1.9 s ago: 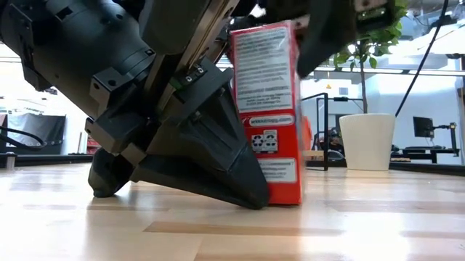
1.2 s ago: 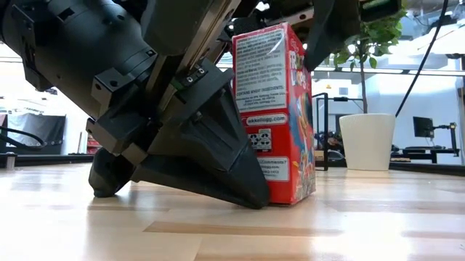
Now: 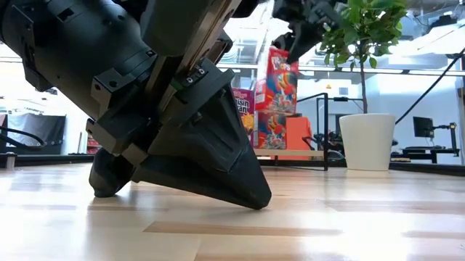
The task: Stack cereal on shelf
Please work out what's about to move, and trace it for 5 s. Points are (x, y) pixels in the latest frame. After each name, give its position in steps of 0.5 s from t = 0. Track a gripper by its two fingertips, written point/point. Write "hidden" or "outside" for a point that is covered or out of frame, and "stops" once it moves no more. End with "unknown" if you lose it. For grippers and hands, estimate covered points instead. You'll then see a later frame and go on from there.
red Froot Loops cereal box: (277, 81) (281, 111) (280, 116) (284, 121) (286, 122) (304, 123) (303, 123) (297, 122) (290, 121) (286, 121) (285, 121)
left gripper: (262, 206)/(267, 196) (262, 206)/(267, 196) (262, 206)/(267, 196) (262, 206)/(267, 196) (262, 206)/(267, 196) (262, 205)/(267, 196) (262, 204)/(268, 194) (262, 203)/(268, 193) (262, 202)/(268, 193) (262, 200)/(268, 191) (262, 196)/(268, 187)
right gripper: (289, 64)/(277, 65) (290, 93)/(280, 92) (288, 98)/(279, 97) (290, 99)/(280, 98) (292, 99)/(282, 98) (293, 80)/(284, 81) (309, 88)/(306, 88) (306, 93)/(303, 92) (303, 97)/(300, 96) (299, 98)/(296, 97) (293, 95)/(290, 93)

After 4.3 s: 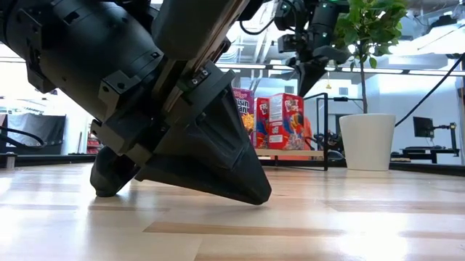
left gripper: (262, 202)/(268, 192) (262, 198)/(268, 188) (263, 194)/(269, 184) (263, 190)/(269, 181) (263, 190)/(269, 181) (263, 190)/(269, 181) (263, 191)/(269, 181) stops
right gripper: (302, 99)/(299, 98) (295, 96)/(292, 95) (289, 93)/(286, 92) (283, 90)/(280, 88) (282, 87)/(279, 86) (280, 88)/(278, 86) (279, 90)/(276, 88) (287, 83)/(284, 81) (301, 97)/(299, 95) (298, 98)/(295, 96) (296, 98)/(293, 96)

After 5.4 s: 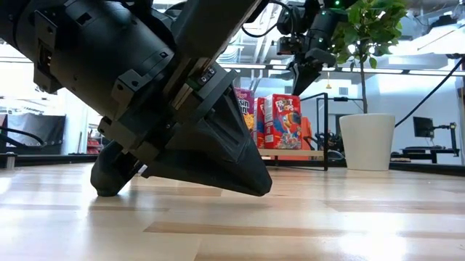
left gripper: (263, 194)/(269, 184) (263, 193)/(269, 184) (263, 193)/(269, 184) (254, 167)/(260, 159) (219, 66)/(225, 59) outside (108, 32)/(110, 28) (94, 56)/(96, 52) (83, 69)/(84, 66) (78, 68)/(79, 65) (78, 68)/(79, 65)
right gripper: (295, 98)/(292, 96) (299, 100)/(296, 99) (294, 98)/(292, 97) (295, 94)/(292, 92) outside (379, 20)/(377, 17) (366, 22)/(365, 18) (360, 62)/(359, 59) (355, 95)/(354, 91) (354, 107)/(353, 104) (354, 107)/(353, 104)

